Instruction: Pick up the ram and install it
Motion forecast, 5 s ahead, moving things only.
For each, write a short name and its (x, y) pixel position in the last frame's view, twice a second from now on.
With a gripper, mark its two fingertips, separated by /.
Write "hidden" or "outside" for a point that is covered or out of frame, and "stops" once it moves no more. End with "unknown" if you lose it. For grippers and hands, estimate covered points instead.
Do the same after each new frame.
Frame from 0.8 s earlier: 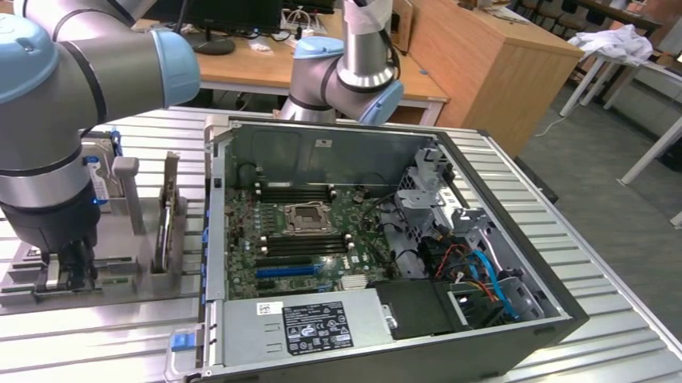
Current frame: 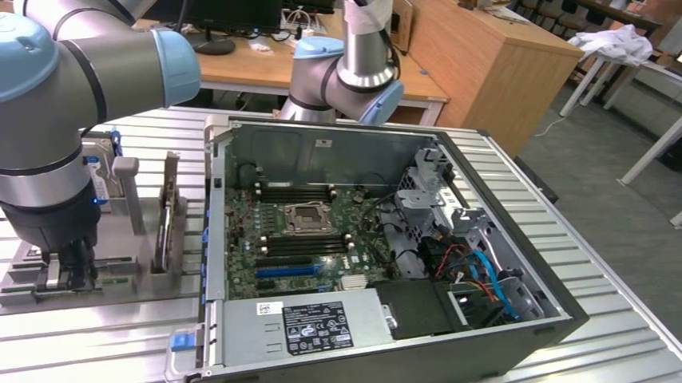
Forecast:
green RAM stick: (66, 286) (66, 286) (66, 286) (66, 286) (65, 285) (65, 284) (64, 283) (63, 281) (61, 275) (58, 268) (54, 259)
gripper: (87, 280)/(85, 287) (87, 280)/(85, 287) (88, 280)/(85, 287) (87, 283)/(86, 284) (87, 283)/(86, 284) (87, 283)/(86, 284) (86, 280)/(85, 281) (84, 275)/(83, 277) (81, 269)/(81, 270) (78, 261)/(77, 262) (74, 252)/(74, 253)

